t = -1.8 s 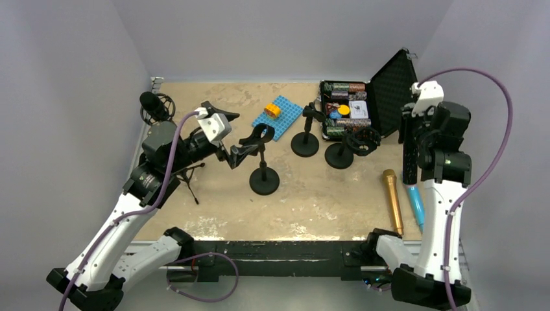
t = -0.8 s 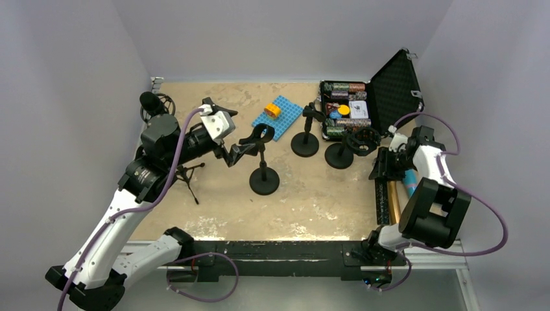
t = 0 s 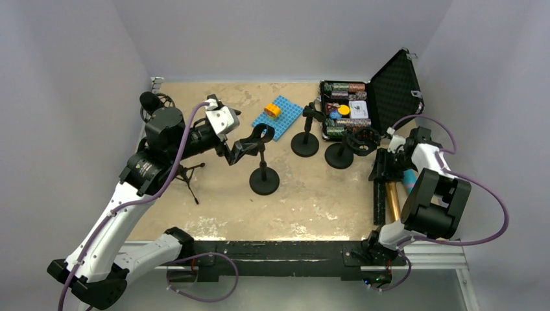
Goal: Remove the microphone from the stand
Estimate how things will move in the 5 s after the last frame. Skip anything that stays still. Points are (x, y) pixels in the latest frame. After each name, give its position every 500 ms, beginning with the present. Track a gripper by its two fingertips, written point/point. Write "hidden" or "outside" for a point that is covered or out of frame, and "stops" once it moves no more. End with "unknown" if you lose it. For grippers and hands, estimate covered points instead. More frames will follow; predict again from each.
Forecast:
black microphone with silver head: (379, 191) (363, 194) (353, 195) stops
black round-base microphone stand: (262, 162) (262, 162) (262, 162) (262, 162) (262, 162) (264, 165) (276, 175) (285, 181) (280, 173) stops
robot's left gripper: (241, 113)/(256, 142) (242, 115)/(257, 144) (240, 112)/(255, 143) (223, 136)/(237, 169) (225, 160)/(234, 191) (226, 160)/(235, 191) (259, 154)/(264, 180) (290, 168)/(289, 186) (295, 172)/(295, 175) (280, 162)/(283, 181) (284, 171)/(282, 184)
robot's right gripper: (369, 179)/(379, 181) (370, 179)/(381, 181) (389, 158)/(410, 163) (341, 127)/(356, 111) (265, 140)/(266, 114) (259, 147)/(257, 133) (302, 160)/(301, 146) (319, 180)/(318, 164) (321, 169)/(324, 155) (315, 165)/(320, 155) (316, 176)/(316, 162)

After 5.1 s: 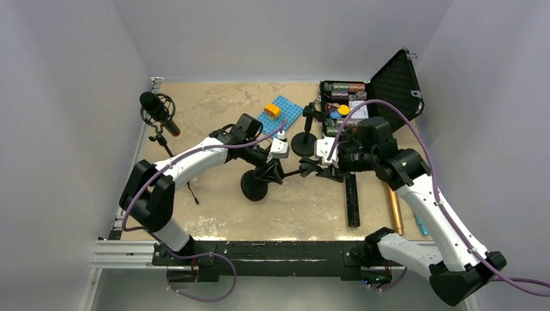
black round-base microphone stand: (278, 177) (276, 181) (274, 186) (276, 181) (278, 169) (279, 181) (281, 184) (282, 182) (282, 180) (283, 178) (289, 168)
robot's left gripper: (284, 177)/(283, 181) (276, 167)/(279, 172) (277, 158)/(277, 176) (278, 187)/(277, 191) (278, 167)/(280, 171) (276, 162)/(277, 176) (284, 179)/(280, 189) (281, 163)/(283, 167) (282, 167)/(283, 180) (290, 178)/(289, 184) (295, 160)/(299, 168)
robot's right gripper: (316, 174)/(316, 160) (310, 154)/(317, 152) (316, 177)/(317, 164) (315, 177)/(316, 164) (313, 150)/(320, 148) (314, 162)/(317, 152) (318, 175)/(316, 161) (313, 148)/(320, 141) (316, 162)/(318, 150) (316, 172)/(316, 158) (314, 144)/(323, 140)

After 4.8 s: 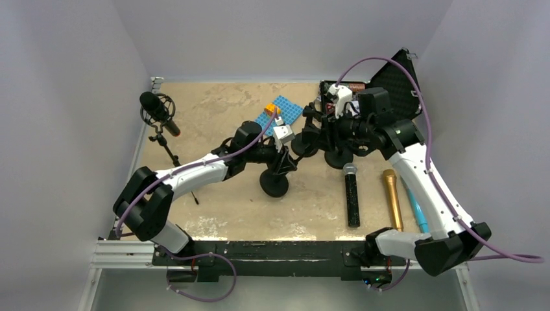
black round-base microphone stand: (286, 168) (294, 168) (289, 166) (285, 165) (285, 167) (285, 169) (286, 173) (284, 171) (283, 154) (283, 148) (283, 148)
robot's left gripper: (294, 162)/(296, 167) (283, 160)/(288, 175) (273, 147)/(278, 165) (260, 137)/(267, 157) (255, 155)/(261, 173) (255, 165)/(261, 181) (257, 171)/(263, 186) (249, 172)/(256, 187) (245, 170)/(251, 187) (241, 167)/(246, 187) (187, 106)/(206, 131)
robot's right gripper: (314, 145)/(323, 139) (317, 148)/(324, 140) (311, 152)/(315, 139) (292, 146)/(295, 134) (291, 157)/(295, 147) (290, 156)/(296, 146) (291, 167)/(300, 150) (283, 165)/(288, 152) (280, 146)/(287, 133) (275, 139)/(287, 119) (257, 116)/(267, 93)

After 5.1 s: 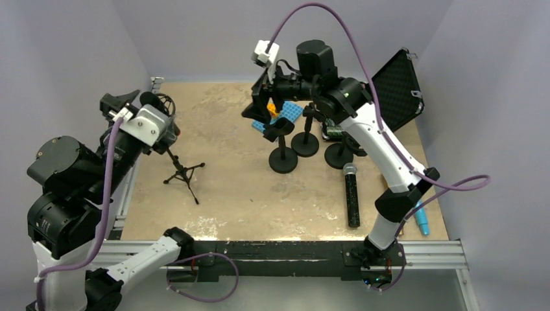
black microphone with orange end: (159, 113) (159, 113) (159, 113) (159, 113) (160, 113) (176, 115) (217, 130) (235, 144) (235, 144) (235, 145) (231, 139)
black tripod stand with shock mount: (170, 148) (170, 148) (170, 148) (170, 148) (172, 148) (183, 149) (208, 157) (220, 163) (225, 168) stops
robot's left gripper: (142, 90)/(175, 112) (131, 104)/(166, 113) (134, 104)/(168, 107) (142, 106)/(168, 107) (146, 107)/(168, 109) (159, 107)/(179, 112) (203, 120)/(217, 132) (225, 131)/(233, 143) (226, 128)/(235, 144) (227, 124)/(236, 141) (228, 117)/(235, 128)
robot's right gripper: (242, 114)/(252, 90) (231, 126)/(239, 102) (236, 131)/(243, 106) (240, 138)/(247, 114) (242, 140)/(249, 116) (243, 143)/(250, 118) (241, 144)/(248, 121) (242, 153)/(244, 129) stops

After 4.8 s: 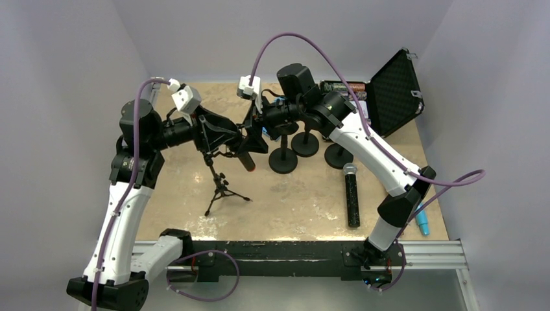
black microphone with orange end: (235, 146) (223, 123) (221, 120) (218, 117) (219, 112) (224, 102) (255, 100) (306, 135) (358, 170) (381, 189) (370, 193)
robot's left gripper: (230, 121)/(236, 131) (217, 101)/(224, 117) (197, 77)/(208, 97) (205, 93)/(215, 111) (211, 87)/(219, 106) (206, 82)/(218, 105) (202, 75)/(221, 113) (212, 72)/(230, 101) (207, 69)/(227, 96) (202, 74)/(223, 101) (202, 75)/(223, 102)
robot's right gripper: (239, 150)/(242, 126) (239, 151)/(242, 127) (240, 152)/(243, 127) (249, 138)/(250, 102) (220, 132)/(219, 103) (212, 128)/(211, 117) (287, 75)/(294, 63) (419, 116)/(430, 119) (384, 178)/(392, 180) (377, 183)/(385, 185) (376, 182)/(387, 185)

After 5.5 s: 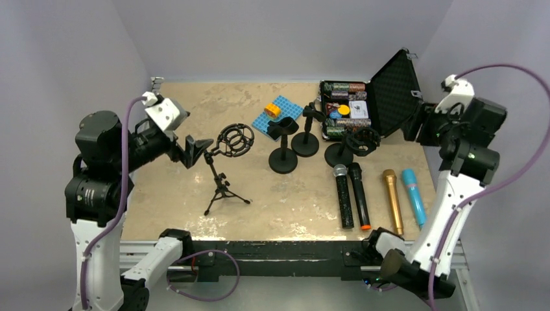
black tripod stand with shock mount: (226, 167) (224, 167) (223, 168) (221, 170) (220, 178) (218, 182) (211, 188) (205, 192) (206, 191) (223, 186) (240, 181)
robot's left gripper: (191, 113)/(213, 138) (205, 146)/(221, 168) (214, 148)/(227, 169) (218, 160)/(229, 180) (220, 169)/(228, 190) (212, 191)/(218, 217) (198, 192)/(210, 218) (167, 191)/(188, 219) (164, 192)/(186, 220) (177, 199)/(194, 229) (223, 187)/(228, 209)
robot's right gripper: (402, 126)/(420, 128) (309, 130)/(317, 113) (257, 151)/(257, 142) (238, 132)/(241, 127) (227, 122)/(231, 115) (249, 136)/(259, 116) (232, 183)/(236, 160) (200, 212)/(206, 184) (190, 201)/(203, 179) (219, 177)/(224, 167) (261, 175)/(260, 164)

